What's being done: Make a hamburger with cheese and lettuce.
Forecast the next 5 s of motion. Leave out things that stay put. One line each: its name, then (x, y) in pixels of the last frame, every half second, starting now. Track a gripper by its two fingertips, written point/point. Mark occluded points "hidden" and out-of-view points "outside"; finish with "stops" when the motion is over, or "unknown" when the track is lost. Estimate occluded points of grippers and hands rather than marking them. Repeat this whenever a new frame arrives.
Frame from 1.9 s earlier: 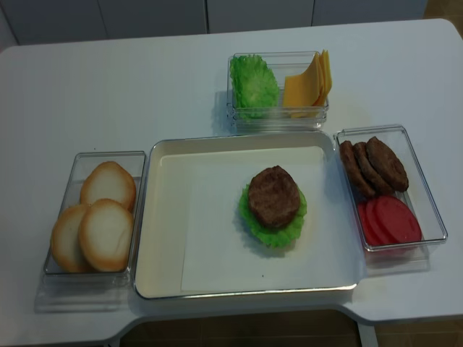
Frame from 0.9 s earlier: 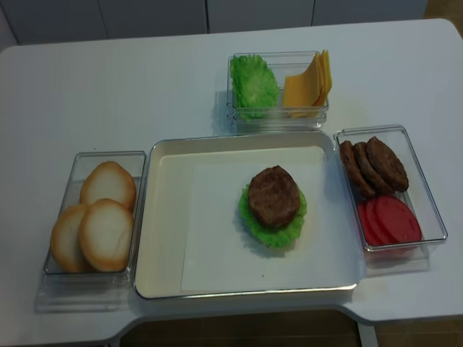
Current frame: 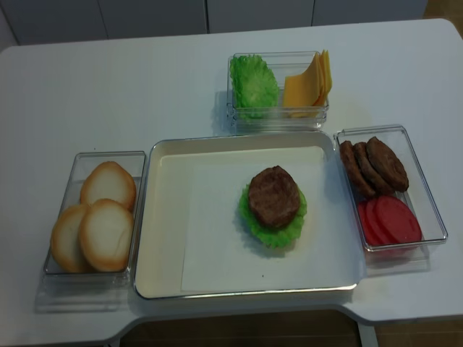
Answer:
black robot gripper: outside outside outside (430, 151)/(436, 157) (375, 75)/(382, 80) (347, 65)/(354, 71) (337, 73)/(345, 77) (328, 80)/(335, 84) (324, 82)/(332, 85) (325, 81)/(332, 85) (326, 83)/(328, 85)

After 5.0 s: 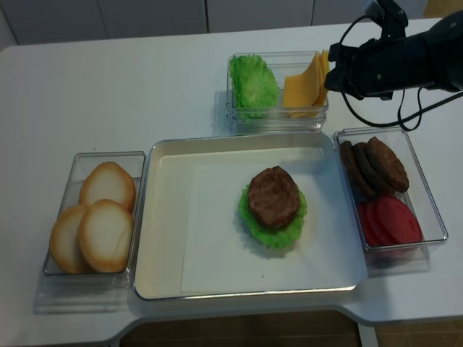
yellow cheese slice: (323, 83) (323, 83) (323, 83) (322, 80) (323, 72) (324, 65) (320, 52) (337, 44) (346, 44) (338, 117) (316, 154)
black robot gripper: (326, 83)/(328, 85) (326, 83)/(328, 85) (326, 83)/(328, 85) (325, 75)/(327, 76) (325, 65)/(327, 66) (324, 55)/(326, 57) (324, 44)/(326, 45) (344, 29)/(346, 31) (360, 24)/(362, 27) (350, 101)/(352, 104) (322, 140)/(324, 143)

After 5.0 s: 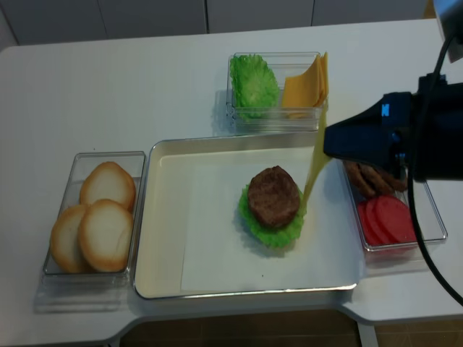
yellow cheese slice: (318, 154) (295, 160) (273, 166) (262, 170) (255, 166) (254, 167) (255, 174) (255, 186) (260, 181) (265, 185) (269, 189)
black robot gripper: (324, 140)/(326, 142) (303, 141)/(304, 144) (281, 144)/(283, 147) (267, 148)/(268, 151) (261, 147)/(263, 150) (260, 149)/(262, 152) (260, 156)/(261, 159) (260, 166)/(262, 169) (269, 162)/(271, 165) (277, 169)/(279, 172) (285, 177)/(287, 180)

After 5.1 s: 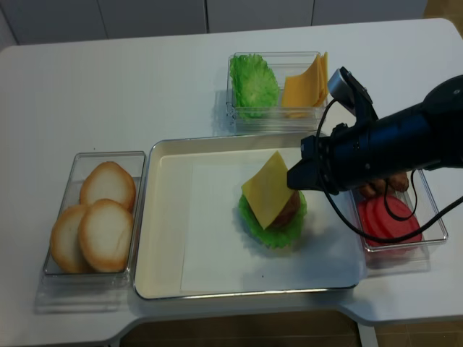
black robot gripper: (287, 179)/(289, 181) (292, 181)/(296, 185) (291, 181)/(300, 187) (293, 172)/(302, 177) (336, 186)/(345, 190) (386, 203)/(399, 206) outside outside outside outside outside

